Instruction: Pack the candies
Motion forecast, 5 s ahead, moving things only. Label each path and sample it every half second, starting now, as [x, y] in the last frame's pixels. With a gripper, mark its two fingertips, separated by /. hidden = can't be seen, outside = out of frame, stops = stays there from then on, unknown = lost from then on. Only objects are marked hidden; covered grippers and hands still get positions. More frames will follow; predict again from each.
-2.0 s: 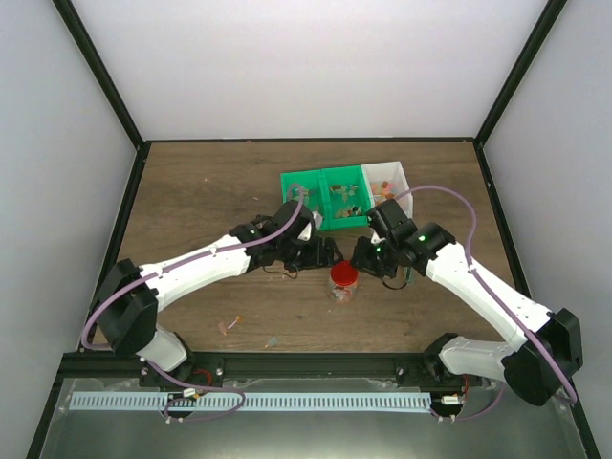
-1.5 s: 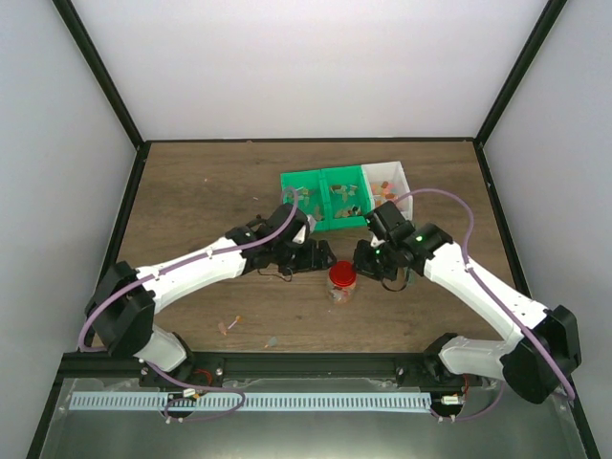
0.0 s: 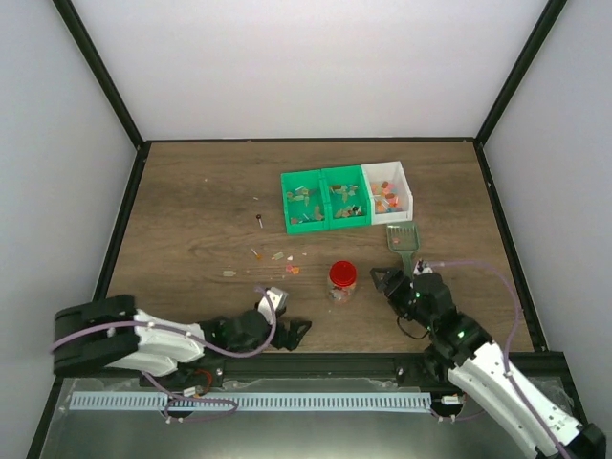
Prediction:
robot's left gripper: [287, 310]/[312, 325] [306, 302]/[331, 325] [324, 283]/[347, 304] [337, 273]/[356, 294] [338, 275]/[356, 296] [338, 277]/[354, 299] [338, 278]/[353, 300] [338, 278]/[353, 300] [339, 275]/[355, 296] [336, 277]/[352, 298] [335, 278]/[351, 300]
robot's right gripper: [373, 269]/[386, 287] [377, 262]/[384, 279] [374, 254]/[385, 268] [370, 252]/[381, 262] [361, 253]/[363, 255] [352, 260]/[355, 261] [354, 263]/[358, 264] [355, 268]/[355, 268] [358, 281]/[358, 281] [362, 276]/[365, 276] [354, 262]/[359, 262]

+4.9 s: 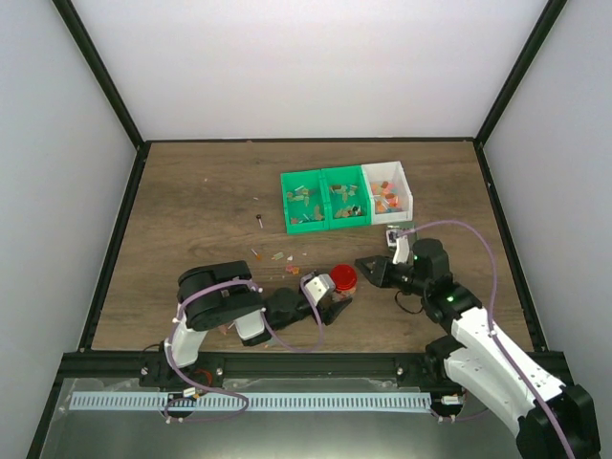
clear candy jar with red lid: [342, 285] [343, 285] [344, 285] [344, 285] [346, 285] [348, 285] [350, 285] [351, 285] [351, 285] [346, 270] [337, 276]
robot's left gripper: [335, 278]/[351, 299] [336, 278]/[352, 300] [335, 277]/[350, 299] [337, 278]/[352, 300] [338, 278]/[353, 300] [341, 279]/[355, 300] [342, 279]/[356, 301] [343, 279]/[358, 300] [343, 278]/[357, 299] [338, 264]/[354, 282] [329, 270]/[344, 290]
robot's right gripper: [356, 262]/[360, 262] [351, 268]/[355, 268] [348, 267]/[351, 267] [350, 274]/[356, 273] [349, 268]/[358, 266] [351, 263]/[358, 262] [352, 262]/[358, 261] [354, 264]/[356, 263] [356, 264]/[356, 264] [352, 289]/[353, 289] [348, 263]/[353, 263]

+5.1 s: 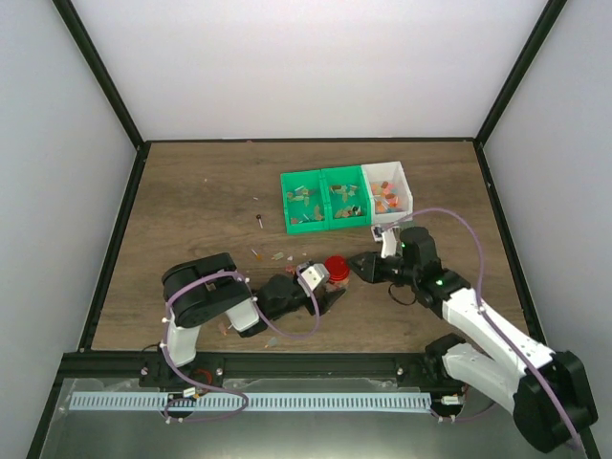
robot's right gripper: [346, 261]/[351, 261] [342, 255]/[342, 255] [348, 265]/[348, 265] [346, 275]/[350, 274] [336, 254]/[340, 254] [336, 253]/[336, 253] [347, 263]/[347, 263] [347, 277]/[349, 277] [339, 256]/[344, 255] [331, 252]/[335, 251] [329, 254]/[334, 252]

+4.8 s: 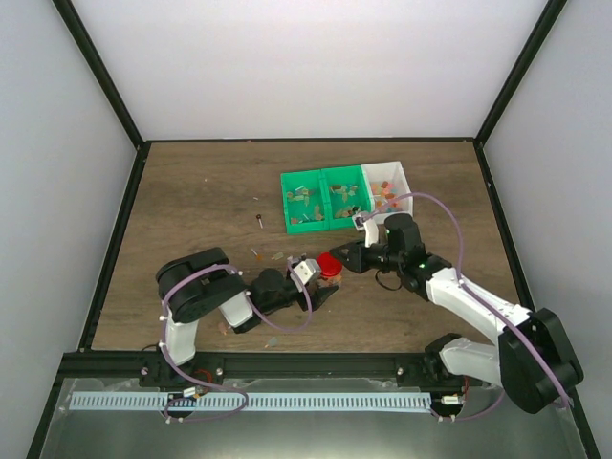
robot's left gripper: [323, 269]/[336, 288] [323, 269]/[337, 288] [326, 268]/[339, 288] [329, 265]/[343, 284] [326, 257]/[341, 274] [319, 265]/[332, 284] stops
robot's right gripper: [330, 252]/[335, 251] [330, 251]/[332, 251] [337, 254]/[337, 254] [345, 258]/[345, 258] [342, 292]/[343, 292] [339, 253]/[343, 253] [327, 248]/[329, 247] [321, 250]/[325, 248] [323, 249]/[327, 247] [323, 248]/[325, 248] [331, 249]/[331, 249]

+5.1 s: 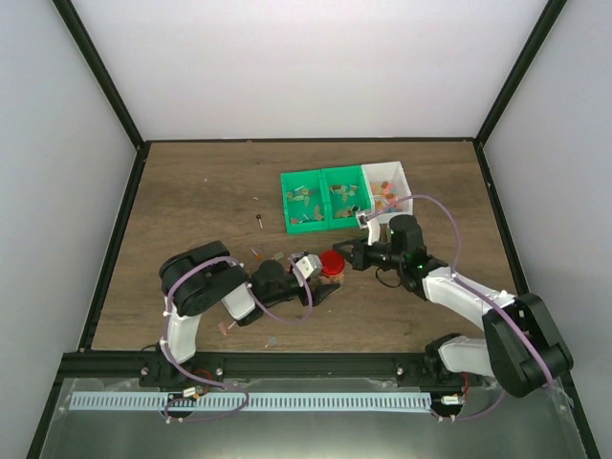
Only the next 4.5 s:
clear candy jar with red lid: [331, 272] [332, 270] [332, 269] [326, 260] [326, 255] [329, 253] stops
robot's left gripper: [325, 264]/[337, 284] [328, 264]/[339, 284] [327, 264]/[339, 283] [322, 255]/[336, 271] [314, 251]/[333, 270] [295, 257]/[318, 278] [279, 218]/[311, 234] [202, 204]/[237, 202] [168, 194]/[205, 188] [162, 211]/[198, 205]
robot's right gripper: [333, 249]/[333, 249] [338, 251]/[339, 251] [342, 255]/[342, 255] [340, 302]/[340, 302] [341, 282]/[342, 282] [344, 267]/[345, 267] [357, 203]/[389, 205] [400, 234]/[436, 234] [402, 216]/[438, 216] [406, 208]/[442, 211]

